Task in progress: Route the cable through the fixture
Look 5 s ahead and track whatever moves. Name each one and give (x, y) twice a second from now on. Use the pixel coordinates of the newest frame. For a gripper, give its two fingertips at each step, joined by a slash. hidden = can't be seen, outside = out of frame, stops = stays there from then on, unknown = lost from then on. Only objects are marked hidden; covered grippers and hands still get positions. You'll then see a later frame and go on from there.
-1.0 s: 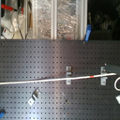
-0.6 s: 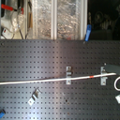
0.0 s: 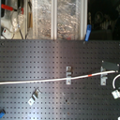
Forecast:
white cable with red mark: (58, 80) (53, 80) (49, 80) (46, 81) (44, 81) (43, 80) (44, 80) (47, 80) (43, 80) (41, 80) (39, 83)
robot's right gripper: outside (111, 76)/(111, 74) (101, 73)/(102, 72) (100, 74)/(100, 73) (96, 76)/(96, 75) (95, 77)/(95, 76) (97, 76)/(98, 75) (100, 71)/(100, 70) (95, 75)/(95, 74) (89, 75)/(89, 73) (82, 73)/(82, 72)

